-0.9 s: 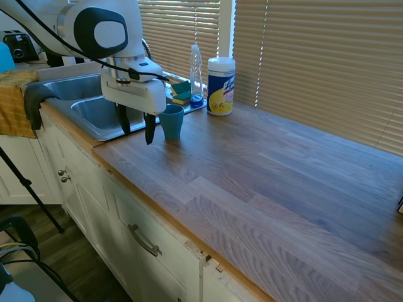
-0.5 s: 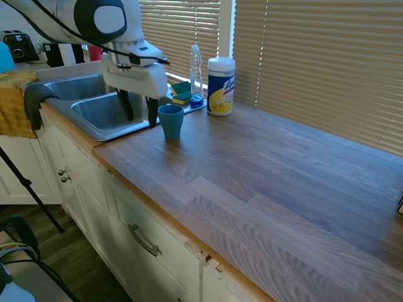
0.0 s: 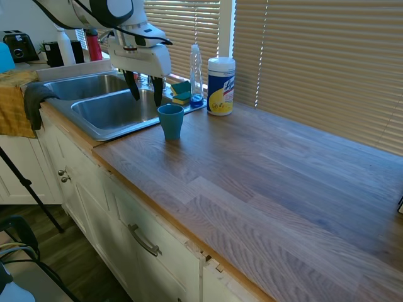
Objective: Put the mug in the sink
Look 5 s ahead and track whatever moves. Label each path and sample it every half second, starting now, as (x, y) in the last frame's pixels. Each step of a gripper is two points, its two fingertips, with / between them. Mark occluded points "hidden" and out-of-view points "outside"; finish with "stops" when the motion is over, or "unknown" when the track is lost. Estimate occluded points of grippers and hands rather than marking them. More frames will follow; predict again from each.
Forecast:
teal mug: (171, 121) (171, 121) (171, 121) (171, 121) (170, 120) (154, 101) (144, 89) hidden hidden hidden hidden
gripper: (159, 104)/(140, 99) (170, 117)/(153, 112) (171, 126)/(155, 121) (167, 125)/(158, 122) (164, 122)/(163, 122) (156, 104)/(155, 104) (132, 99)/(132, 99) (136, 122)/(136, 122) (142, 133)/(142, 133) (141, 137)/(141, 137) (143, 139)/(141, 138)

